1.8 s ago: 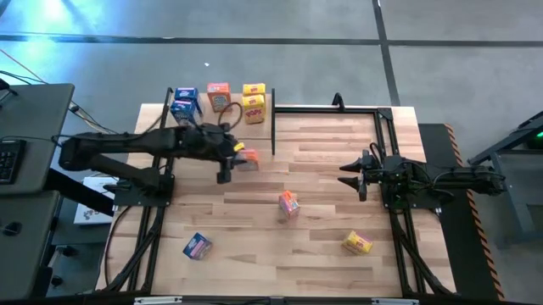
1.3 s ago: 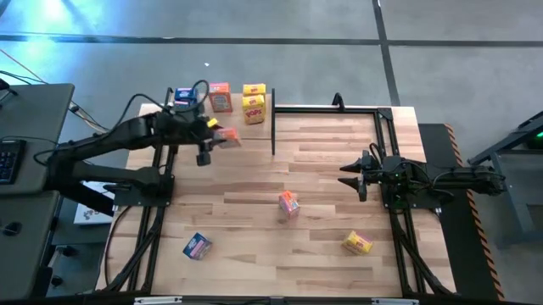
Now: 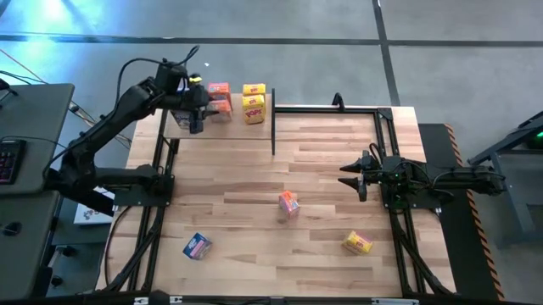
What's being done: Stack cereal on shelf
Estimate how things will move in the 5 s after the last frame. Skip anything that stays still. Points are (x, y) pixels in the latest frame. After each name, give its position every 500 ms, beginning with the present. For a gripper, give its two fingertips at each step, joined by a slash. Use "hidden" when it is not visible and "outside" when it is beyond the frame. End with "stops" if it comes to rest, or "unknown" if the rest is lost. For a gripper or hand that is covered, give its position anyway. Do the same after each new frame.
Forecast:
robot's left gripper: (217, 103)/(218, 113) (218, 103)/(219, 112) (219, 101)/(219, 112) (217, 96)/(218, 110) (211, 93)/(214, 108) (219, 114)/(220, 130) (227, 135)/(224, 152) (234, 141)/(234, 156) (250, 153)/(249, 168) (260, 159)/(259, 175) (261, 159)/(261, 175)

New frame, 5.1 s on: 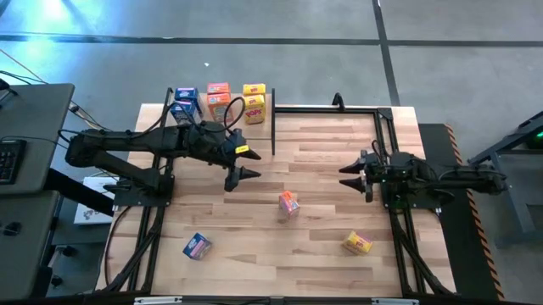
robot's left gripper: (261, 159)/(261, 175) (261, 159)/(261, 174) (260, 151)/(261, 167) (259, 142)/(261, 159) stops
robot's right gripper: (339, 181)/(338, 172) (349, 172)/(349, 162) (354, 180)/(358, 172) (354, 200)/(360, 193) (356, 219)/(363, 212) (353, 236)/(360, 229) (353, 244)/(361, 236) (354, 246)/(363, 236) (355, 244)/(365, 234) (356, 249)/(367, 235) (358, 248)/(367, 237)

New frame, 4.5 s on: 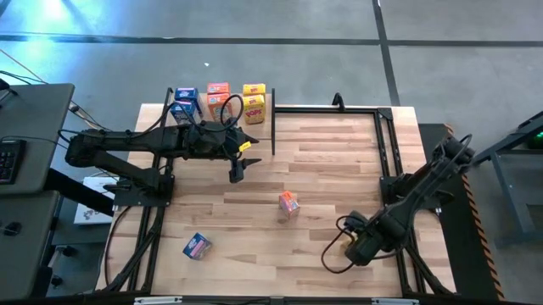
yellow cereal box: (357, 244) (357, 244) (356, 242) hidden hidden hidden hidden hidden (311, 168) stops
robot's right gripper: (356, 249)/(367, 235) (358, 248)/(367, 237) (359, 245)/(364, 239) (354, 231)/(359, 225) (341, 192)/(345, 185) (327, 165)/(329, 157) (315, 149)/(316, 141) (310, 158)/(310, 150) (312, 165)/(312, 158) (312, 168)/(312, 161) (313, 170)/(313, 161)

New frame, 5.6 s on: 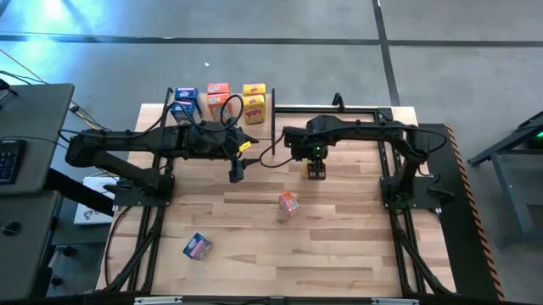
robot's left gripper: (259, 142)/(261, 159) (259, 142)/(261, 159) (259, 142)/(261, 159) (259, 142)/(261, 159) (266, 140)/(267, 158) (271, 140)/(271, 159) (286, 138)/(287, 155) (301, 140)/(301, 155) (307, 145)/(307, 160) (308, 151)/(308, 165) (309, 154)/(310, 168)
robot's right gripper: (315, 168)/(315, 156) (316, 159)/(317, 146) (332, 161)/(334, 147) (341, 170)/(343, 158) (343, 173)/(345, 161) (340, 175)/(341, 164) (334, 183)/(334, 172) (336, 189)/(335, 177) stops

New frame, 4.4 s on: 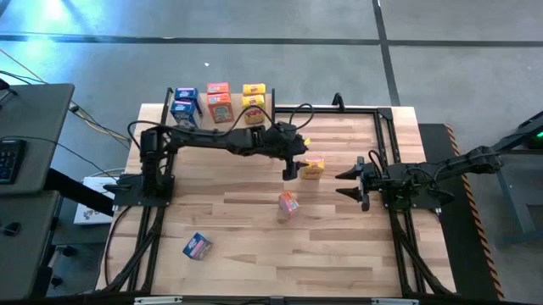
yellow cereal box: (313, 169) (313, 169) (313, 169) (313, 169) (313, 169) (312, 168) (305, 165) (299, 161) (292, 158) (285, 154) (279, 153)
robot's left gripper: (307, 150)/(308, 164) (309, 154)/(309, 168) (309, 155)/(310, 169) (309, 154)/(310, 168) (310, 158)/(311, 171) (310, 161)/(311, 169) (310, 164)/(310, 171) (302, 157)/(302, 165) (288, 147)/(288, 156) (280, 143)/(280, 152) (276, 143)/(276, 152)

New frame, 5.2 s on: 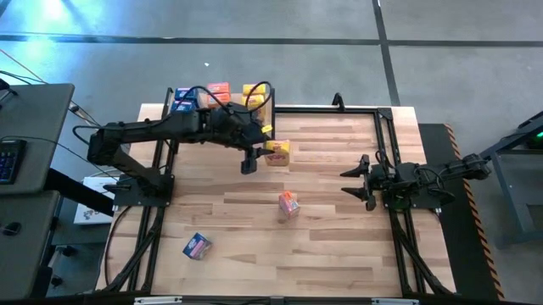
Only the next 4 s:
yellow cereal box: (277, 152) (261, 141) (252, 130) (250, 123) (253, 120) stops
robot's left gripper: (273, 142)/(273, 151) (256, 131)/(256, 140) (247, 118)/(247, 127) (244, 113)/(245, 121) (250, 112)/(251, 120) stops

